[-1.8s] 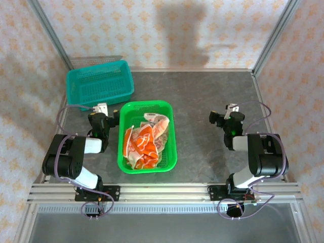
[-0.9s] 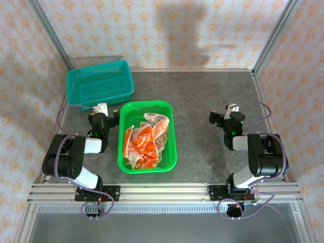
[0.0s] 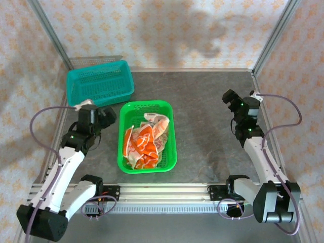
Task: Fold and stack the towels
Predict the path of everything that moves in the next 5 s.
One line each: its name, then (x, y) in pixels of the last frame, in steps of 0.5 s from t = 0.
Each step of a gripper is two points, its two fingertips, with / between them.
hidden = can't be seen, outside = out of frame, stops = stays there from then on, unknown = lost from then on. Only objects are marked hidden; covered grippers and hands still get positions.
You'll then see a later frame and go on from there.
green plastic basket: (147, 137) (147, 137) (157, 128) (166, 119) (207, 100) (223, 94) (223, 92) (225, 85) (227, 80) stops
striped RABBIT towel: (152, 137) (152, 137) (161, 126) (170, 115) (213, 100) (229, 96) (229, 93) (229, 88) (229, 84) stops
orange and white towel: (141, 147) (141, 147) (151, 135) (161, 123) (201, 100) (217, 92) (218, 89) (220, 82) (222, 77) (223, 77) (225, 77)
robot's left gripper: (93, 121)/(110, 112) (107, 132)/(126, 127) (95, 133)/(114, 125) (95, 134)/(113, 126) (98, 133)/(117, 125) (98, 130)/(117, 122) (102, 129)/(121, 122) (102, 128)/(121, 120) stops
robot's right gripper: (230, 92)/(243, 104) (169, 110)/(186, 110) (144, 148)/(154, 143) (170, 122)/(176, 121) (220, 103)/(224, 105) (217, 98)/(225, 104) (206, 104)/(211, 107) (214, 79)/(221, 83) (226, 80)/(235, 86) (229, 81)/(232, 83) (235, 71)/(235, 71)

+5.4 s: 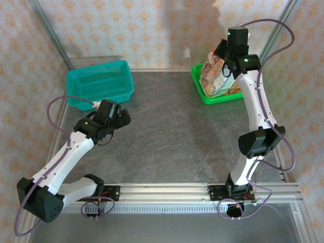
striped RABBIT towel: (221, 76) (222, 77) (223, 81) (225, 84) (223, 82) (222, 82) (223, 84) (221, 81) (225, 62) (224, 47) (199, 56)
orange and white towel: (228, 76) (231, 78) (230, 78) (229, 78) (229, 79) (228, 80) (228, 79) (227, 81) (226, 82) stops
robot's right gripper: (226, 48)/(226, 48) (230, 51)/(232, 52) (220, 78)/(227, 82) (211, 81)/(218, 84) (215, 87)/(215, 87) (216, 68)/(223, 72) (213, 87)/(215, 87) (224, 68)/(224, 68) (242, 19)/(242, 19) (230, 8)/(230, 8) (192, 17)/(192, 17)

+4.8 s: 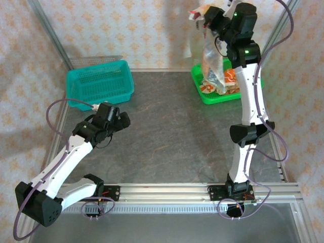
striped RABBIT towel: (212, 50) (181, 65) (190, 74) (160, 112) (154, 119) (162, 120) (163, 121) (162, 122) (164, 120) (166, 117) (166, 116)
robot's left gripper: (106, 126)/(124, 118) (106, 126)/(124, 118) (105, 124)/(123, 116) (99, 123)/(118, 115) (102, 126)/(120, 118) (105, 127)/(123, 120) (142, 125)/(143, 124) (139, 132)/(139, 132) (154, 135)/(156, 134) (143, 140)/(150, 139) (150, 135)/(150, 135)
robot's right gripper: (207, 10)/(207, 10) (188, 23)/(188, 23) (179, 47)/(179, 47) (139, 97)/(147, 98) (149, 118)/(153, 119) (171, 126)/(174, 127) (182, 126)/(186, 127) (177, 120)/(180, 120) (173, 108)/(177, 108) (182, 126)/(188, 126) (186, 140)/(192, 140)

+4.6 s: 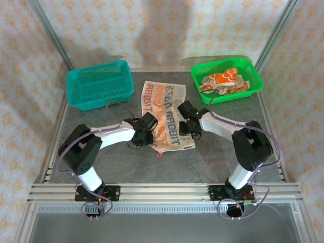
striped RABBIT towel: (167, 116) (166, 116) (166, 117) (166, 117) (166, 117) (165, 117) (165, 118) (165, 116) (165, 106) (163, 89) (159, 75)
robot's left gripper: (143, 142)/(149, 141) (153, 130)/(153, 130) (150, 133)/(155, 133) (138, 143)/(145, 142) (144, 151)/(151, 150) (145, 151)/(147, 151) (146, 151)/(147, 151) (147, 151)/(147, 151) (150, 118)/(150, 118) (142, 73)/(142, 73) (141, 51)/(141, 51)
robot's right gripper: (183, 132)/(189, 132) (186, 139)/(191, 140) (186, 139)/(191, 139) (188, 137)/(194, 138) (191, 143)/(196, 143) (190, 145)/(196, 145) (188, 147)/(194, 147) (190, 150)/(190, 150) (182, 122)/(182, 122) (185, 73)/(185, 73) (181, 51)/(181, 51)

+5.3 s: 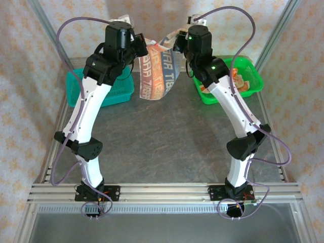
striped RABBIT towel: (160, 67) (163, 78) (172, 111) (168, 109) (165, 109) (166, 114) (166, 116) (166, 118) (166, 118) (166, 119) (165, 124)
robot's left gripper: (140, 40)/(140, 40) (142, 57)/(142, 57) (138, 74)/(138, 74) (141, 70)/(141, 70) (147, 84)/(147, 84) (141, 104)/(141, 104) (143, 116)/(143, 116) (143, 123)/(143, 123) (144, 133)/(144, 133) (137, 136)/(145, 133) (145, 123)/(149, 123)
robot's right gripper: (183, 33)/(183, 33) (192, 50)/(192, 50) (204, 68)/(204, 68) (185, 66)/(185, 66) (182, 80)/(182, 80) (185, 100)/(185, 100) (186, 115)/(186, 115) (187, 123)/(187, 123) (187, 133)/(187, 133) (184, 133)/(191, 134) (183, 125)/(186, 125)

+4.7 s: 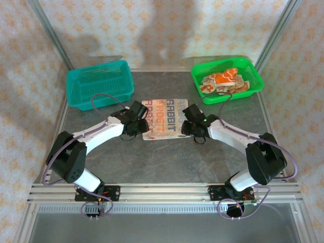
striped RABBIT towel: (166, 119) (164, 127) (163, 135) (163, 138) (163, 138) (163, 137) (163, 137) (163, 137) (163, 136) (163, 136) (161, 133)
robot's left gripper: (137, 130)/(145, 128) (147, 129)/(149, 128) (142, 144)/(144, 144) (145, 136)/(145, 136) (143, 120)/(143, 120) (141, 121)/(141, 121) (135, 117)/(139, 116) (137, 117)/(141, 117) (141, 116)/(141, 116) (137, 114)/(142, 113) (139, 116)/(139, 116)
robot's right gripper: (185, 130)/(192, 131) (183, 129)/(184, 129) (182, 147)/(183, 147) (181, 132)/(181, 132) (182, 117)/(182, 117) (185, 116)/(185, 116) (185, 113)/(189, 113) (184, 116)/(188, 116) (185, 116)/(185, 116) stops

